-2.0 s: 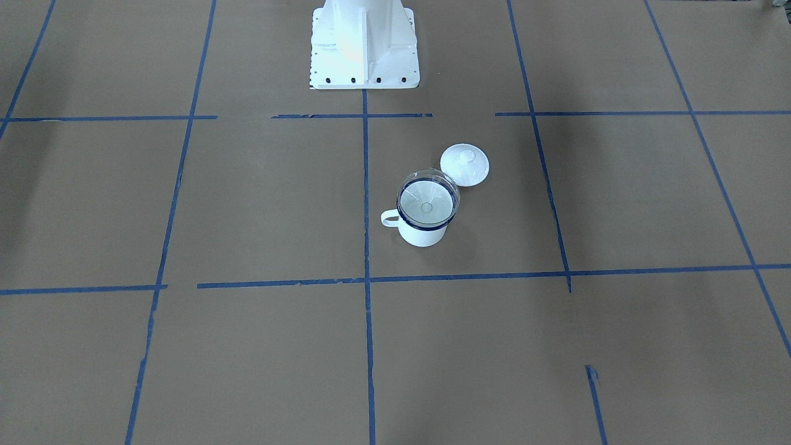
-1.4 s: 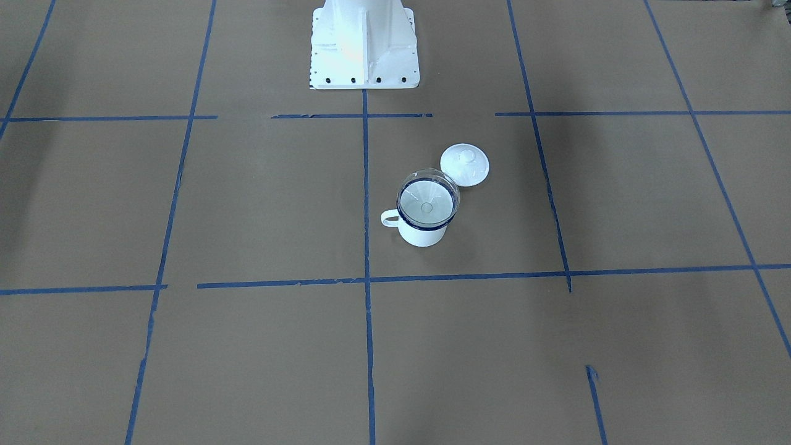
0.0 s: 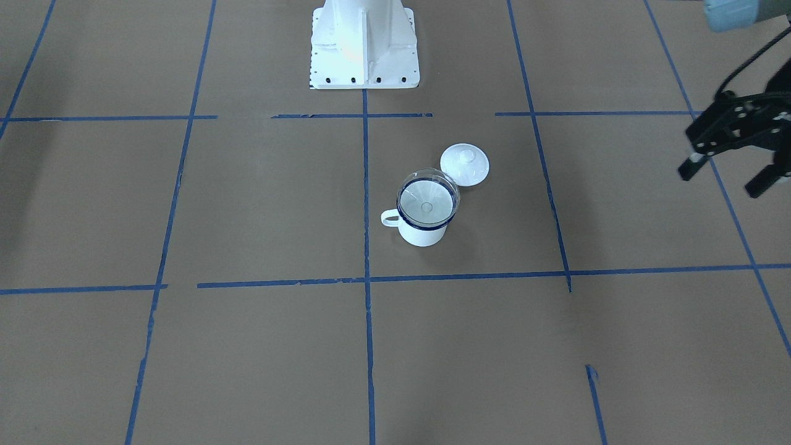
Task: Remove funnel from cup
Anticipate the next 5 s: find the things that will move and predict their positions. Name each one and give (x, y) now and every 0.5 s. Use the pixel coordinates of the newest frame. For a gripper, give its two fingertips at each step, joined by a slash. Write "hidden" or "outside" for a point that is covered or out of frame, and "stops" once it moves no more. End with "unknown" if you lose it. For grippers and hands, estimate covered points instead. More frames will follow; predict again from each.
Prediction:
clear plastic funnel: (428, 201) (428, 201) (428, 201) (428, 201) (428, 201) (428, 201) (430, 195) (447, 189) (470, 214) (491, 318) (504, 360)
robot's left gripper: (752, 194)/(688, 178) (533, 206)/(478, 205) (429, 202)/(379, 217) (415, 195)/(373, 209) (411, 203)/(390, 210) (407, 209)/(400, 211) (402, 203)/(401, 203) (412, 170)/(410, 170) (435, 204)/(433, 205) (470, 322)/(469, 324) (531, 392)/(531, 393)

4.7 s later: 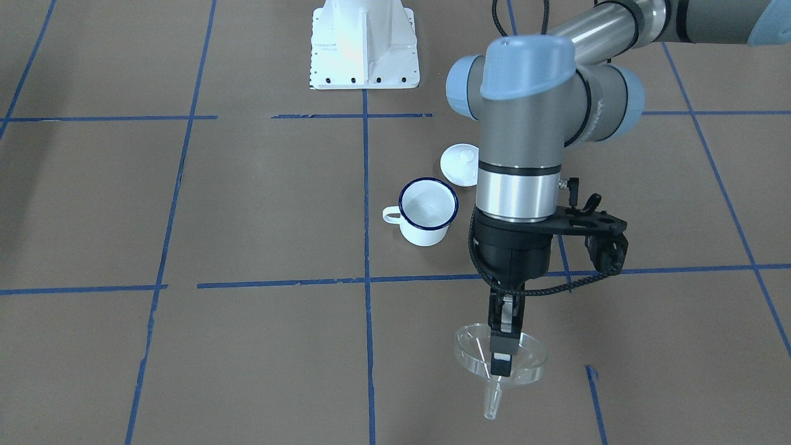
robot's left gripper: (498, 368)/(498, 370) (532, 386)/(532, 387) (514, 362)/(514, 363) (515, 364)/(515, 365) (513, 359)/(513, 365) (499, 332)/(490, 353) (518, 239)/(483, 252) (551, 189)/(505, 191) (513, 167)/(470, 165) (489, 157)/(450, 156) (484, 157)/(449, 157)

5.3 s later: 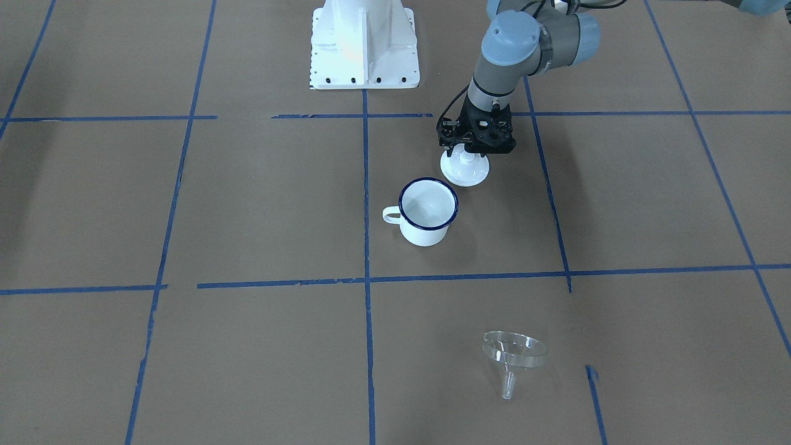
white round lid: (465, 164) (465, 164) (465, 164) (466, 163) (467, 160) (468, 157) (477, 168) (452, 189) (444, 196) (436, 203) (429, 198)
robot's left gripper: (481, 157)/(450, 157) (481, 158)/(451, 157) (480, 160)/(454, 159) (481, 162)/(456, 162) (475, 162)/(460, 162) (478, 153)/(462, 154) (489, 160)/(471, 164) (461, 183)/(443, 188) (452, 193)/(434, 198) (449, 200)/(432, 205) (441, 193)/(423, 197)

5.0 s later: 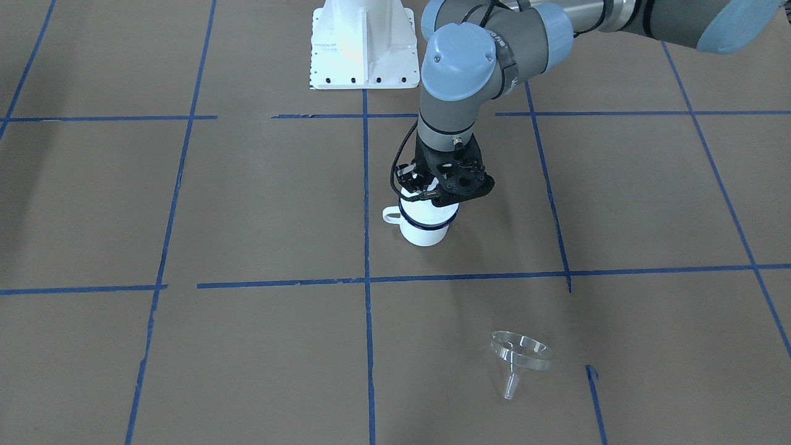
robot's left gripper: (441, 193)/(423, 197) (443, 192)/(425, 196) (440, 192)/(422, 196) (451, 183)/(406, 194) (515, 186)/(463, 192) (731, 210)/(664, 201) outside outside stops

